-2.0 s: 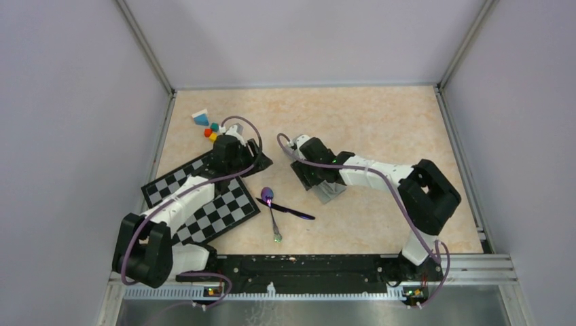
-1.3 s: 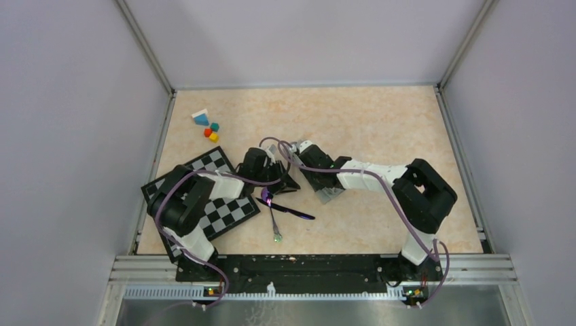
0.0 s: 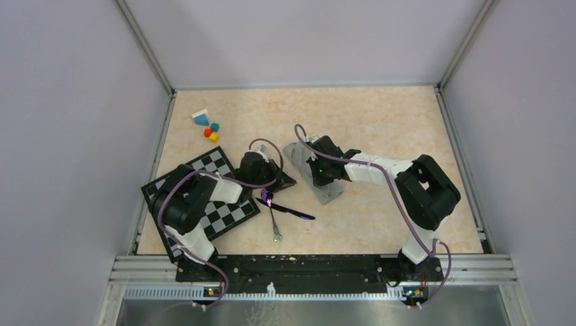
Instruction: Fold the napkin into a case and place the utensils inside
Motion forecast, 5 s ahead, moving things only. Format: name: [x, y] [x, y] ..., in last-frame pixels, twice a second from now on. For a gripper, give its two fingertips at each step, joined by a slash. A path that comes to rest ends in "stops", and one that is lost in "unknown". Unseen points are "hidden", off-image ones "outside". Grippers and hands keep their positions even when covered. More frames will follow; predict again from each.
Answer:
robot's left gripper: [294, 182]/[295, 181] [299, 152]/[299, 152] [298, 157]/[298, 157] [299, 157]/[299, 157] [298, 157]/[298, 156] [262, 131]/[272, 126] [252, 140]/[263, 136] [286, 156]/[292, 153] [298, 148]/[302, 147] [296, 143]/[302, 141] [295, 149]/[302, 147]
robot's right gripper: [315, 183]/[315, 182] [315, 182]/[315, 182] [313, 183]/[314, 182] [303, 180]/[313, 173] [309, 175]/[310, 175] [294, 172]/[294, 172] [293, 179]/[293, 179] [321, 162]/[328, 164] [324, 194]/[325, 194] [315, 183]/[316, 183] [335, 193]/[337, 193]

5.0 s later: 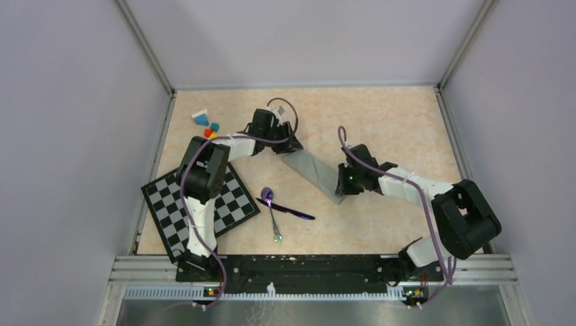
grey folded napkin: [315, 173] [318, 176] [332, 172] [336, 167] [325, 133] [321, 124] stops
iridescent spoon: [271, 213] [271, 213] [271, 213] [271, 213] [271, 213] [271, 213] [271, 213] [271, 213] [278, 213] [288, 209] [295, 208]
robot's left gripper: [296, 150]/[303, 147] [292, 139]/[303, 138] [296, 160]/[306, 159] [305, 179]/[315, 173] [302, 141]/[311, 134] [295, 141]/[306, 134] [284, 203]/[299, 198] [266, 228]/[275, 224] [282, 219]/[282, 219] [291, 188]/[291, 188] [292, 185]/[293, 184]
robot's right gripper: [337, 192]/[339, 192] [338, 191]/[342, 191] [354, 174]/[362, 177] [356, 173]/[366, 175] [344, 132]/[353, 133] [341, 124]/[359, 125] [324, 149]/[345, 147] [327, 162]/[348, 159] [321, 175]/[339, 170] [318, 169]/[331, 163] [329, 180]/[340, 186]

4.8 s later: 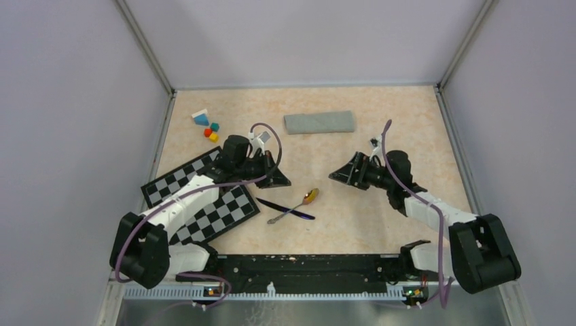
iridescent spoon: [294, 206] [296, 210] [294, 212] [316, 156] [335, 121] [342, 115] [341, 118] [332, 118] [324, 118] [317, 117] [314, 116]
robot's left gripper: [291, 183]/[291, 183] [285, 200]/[291, 199] [281, 210]/[290, 209] [291, 156]/[303, 154] [298, 120]/[305, 117] [297, 120]/[303, 118] [294, 123]/[301, 121] [290, 123]/[296, 122] [289, 123]/[296, 122] [288, 123]/[297, 121] [278, 114]/[288, 111]
robot's right gripper: [330, 174]/[341, 178] [323, 183]/[331, 186] [316, 202]/[321, 204] [330, 173]/[330, 173] [364, 113]/[364, 113] [366, 115]/[366, 115] [364, 113]/[364, 113] [355, 115]/[355, 115] [341, 112]/[341, 112] [334, 111]/[334, 111] [333, 114]/[333, 114]

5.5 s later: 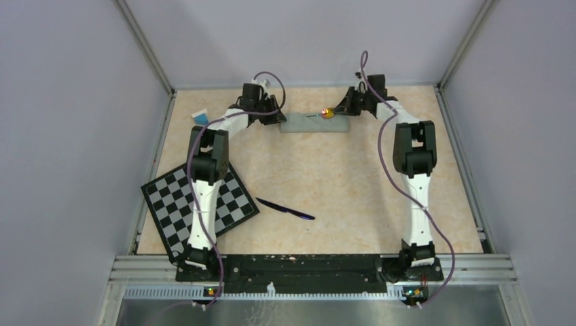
dark purple knife: [286, 209] [286, 209] [286, 209] [286, 209] [286, 209] [299, 201] [308, 195] [306, 196] stops
robot's left gripper: [281, 121]/[286, 120] [277, 124]/[286, 121] [268, 129]/[279, 126] [237, 178]/[252, 173] [201, 194]/[215, 184] [195, 193]/[209, 182] [256, 192]/[267, 186] [279, 202]/[291, 199] [250, 191]/[265, 188] [241, 192]/[258, 190] [243, 194]/[261, 191]
robot's right gripper: [332, 112]/[332, 112] [330, 113]/[334, 114] [339, 118]/[354, 120] [290, 216]/[300, 202] [285, 216]/[291, 206] [290, 207]/[290, 207] [310, 196]/[311, 196] [305, 188]/[314, 187] [300, 204]/[314, 193] [308, 205]/[312, 201] [312, 203]/[312, 202]

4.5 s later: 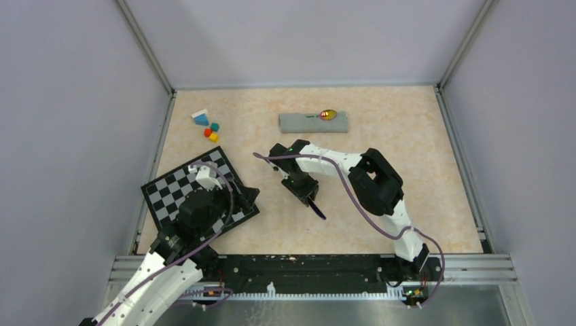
dark purple knife: [307, 196] [307, 199] [309, 191] [309, 183] [309, 180] [313, 186] [315, 188] [315, 189] [316, 190] [330, 164] [348, 130]
robot's left gripper: [241, 192]/[258, 190] [243, 194]/[261, 191] [268, 199]/[283, 195] [299, 205]/[311, 206] [309, 198]/[309, 198] [308, 210]/[308, 210] [307, 214]/[307, 214] [307, 215]/[307, 215] [307, 216]/[307, 216] [287, 178]/[294, 178] [282, 131]/[293, 126]
robot's right gripper: [308, 205]/[312, 201] [312, 203]/[312, 202] [315, 202]/[316, 202] [305, 189]/[305, 189] [308, 180]/[313, 182] [330, 169]/[332, 167] [330, 170]/[330, 169] [330, 170]/[330, 169] [330, 169]/[330, 168] [343, 152]/[343, 152] [371, 116]/[371, 116]

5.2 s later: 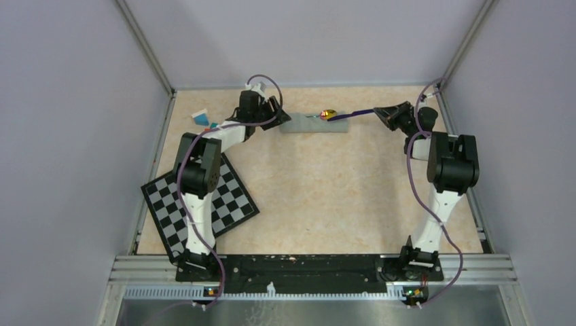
dark purple knife: [356, 113] [351, 113] [345, 115] [341, 117] [336, 121] [330, 123] [326, 124] stops
robot's right gripper: [375, 109]/[375, 109] [370, 107]/[370, 107] [358, 112]/[358, 112] [345, 114]/[345, 114] [340, 119]/[340, 119] [336, 122]/[336, 122] [333, 123]/[333, 124] [331, 127]/[335, 134] [344, 134]/[350, 139] [344, 135]/[347, 137] [340, 130]/[342, 131]

